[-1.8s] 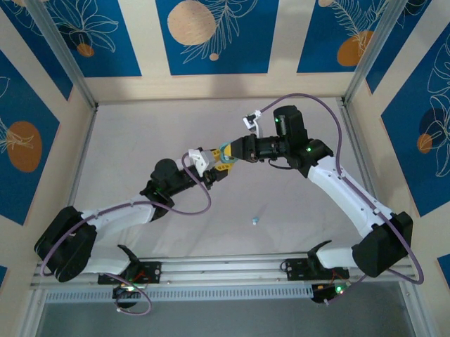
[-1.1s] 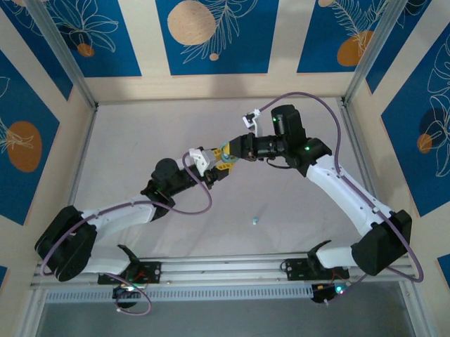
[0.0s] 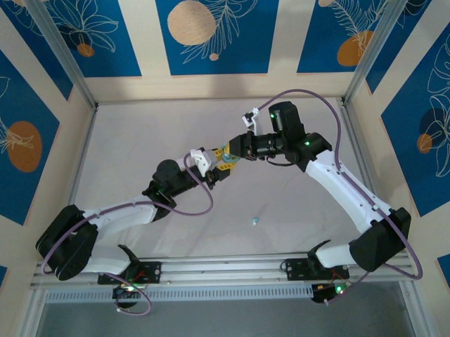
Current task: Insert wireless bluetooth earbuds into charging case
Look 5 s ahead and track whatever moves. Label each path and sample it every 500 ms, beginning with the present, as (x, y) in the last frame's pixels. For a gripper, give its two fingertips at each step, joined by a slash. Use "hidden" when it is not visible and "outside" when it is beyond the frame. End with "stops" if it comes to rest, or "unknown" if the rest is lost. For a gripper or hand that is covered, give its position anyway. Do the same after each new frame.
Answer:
light blue charging case: (231, 152) (230, 152) (229, 151) (228, 150) (228, 148) (227, 146) (224, 145) (223, 147) (224, 151) stops
light blue earbud: (228, 157) (227, 156) (227, 155) (226, 154) (226, 152) (225, 150) (222, 149) (221, 151) (222, 156) stops
robot's left gripper: (229, 152)/(234, 159) (229, 152)/(234, 160) (229, 153)/(234, 160) (227, 151)/(233, 158) (226, 148)/(232, 155) (225, 146)/(231, 153) (223, 146)/(228, 153) (222, 147)/(228, 153) (223, 154)/(228, 160) (223, 156)/(228, 162) (220, 154)/(225, 161)
robot's right gripper: (228, 144)/(231, 145) (227, 144)/(231, 145) (228, 145)/(232, 146) (229, 146)/(234, 148) (234, 145)/(239, 146) (275, 142)/(283, 146) (279, 164)/(288, 170) (269, 183)/(279, 188) (264, 194)/(273, 198) (256, 207)/(266, 210) (256, 213)/(267, 215)

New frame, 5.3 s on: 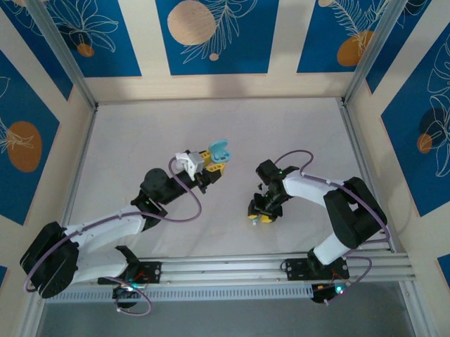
light blue earbud: (255, 220) (254, 220) (253, 219) (253, 219) (254, 220) (255, 220) (255, 220) (255, 220) (255, 220) (256, 219) (257, 185)
robot's right gripper: (256, 213)/(266, 215) (252, 210)/(261, 212) (252, 208)/(261, 208) (250, 208)/(260, 208) (252, 211)/(261, 211) (252, 211)/(261, 210) (254, 212)/(261, 211) (255, 213)/(261, 211) (255, 213)/(261, 211) (256, 211)/(260, 210) (261, 176)/(265, 177)

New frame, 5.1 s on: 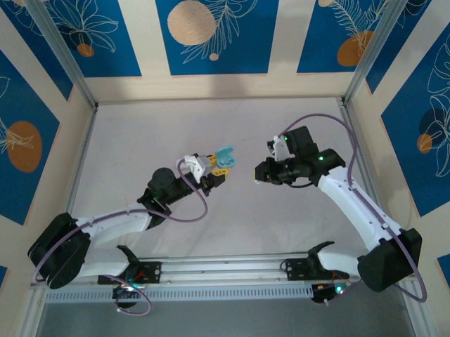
light blue charging case: (225, 157) (234, 161) (235, 161) (236, 161) (236, 161) (236, 162) (235, 161) (235, 160) stops
light blue earbud: (223, 162) (231, 165) (232, 166) (232, 166) (232, 166) (232, 166) (232, 166) (231, 164) stops
light blue earbud: (257, 180) (245, 166) (242, 164) (241, 165) (240, 165) (239, 165) (239, 165) (239, 164) stops
robot's left gripper: (224, 159)/(229, 166) (232, 162)/(236, 170) (235, 162)/(238, 170) (235, 162)/(238, 170) (235, 162)/(238, 170) (235, 163)/(238, 171) (235, 163)/(238, 171) (234, 162)/(238, 169) stops
robot's right gripper: (260, 172)/(263, 173) (248, 154)/(251, 154) (245, 151)/(248, 152) (244, 151)/(247, 152) (243, 152)/(246, 153) (243, 153)/(247, 155) (243, 153)/(248, 154) (244, 152)/(248, 153) (240, 148)/(244, 149) (242, 148)/(246, 149) (245, 148)/(249, 149)

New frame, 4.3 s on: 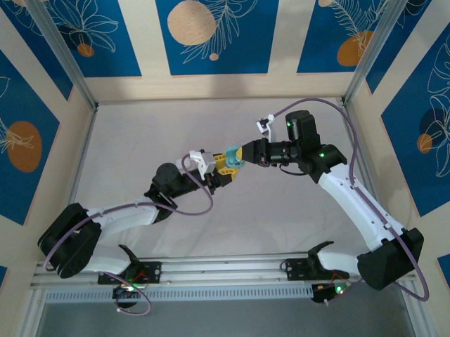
light blue charging case: (235, 157) (235, 157) (234, 157) (234, 157) (235, 158) (236, 159) (236, 161) (236, 161) (237, 161) (237, 160) (244, 159)
robot's right gripper: (240, 148)/(244, 149) (244, 148)/(248, 149) (248, 150)/(253, 152) (259, 140)/(267, 142) (258, 125)/(266, 130) (243, 130)/(252, 135) (237, 143)/(247, 146) (244, 152)/(250, 157) (241, 151)/(244, 156) (239, 151)/(241, 154) (251, 148)/(253, 150)

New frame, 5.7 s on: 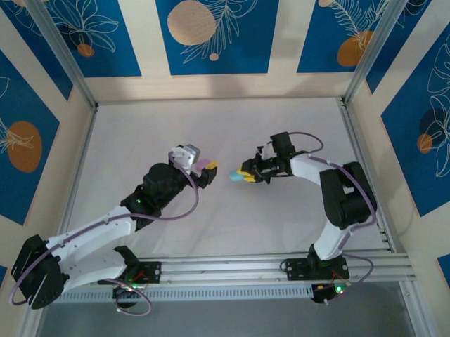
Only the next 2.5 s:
robot's left gripper: (192, 148)/(214, 160) (182, 148)/(206, 159) (181, 148)/(206, 159) (166, 146)/(193, 152) (125, 161)/(152, 158) (130, 164)/(155, 163)
robot's right gripper: (243, 170)/(246, 172) (232, 165)/(235, 168) (238, 167)/(247, 172) (281, 147)/(296, 152) (313, 166)/(331, 173) (289, 158)/(307, 158)

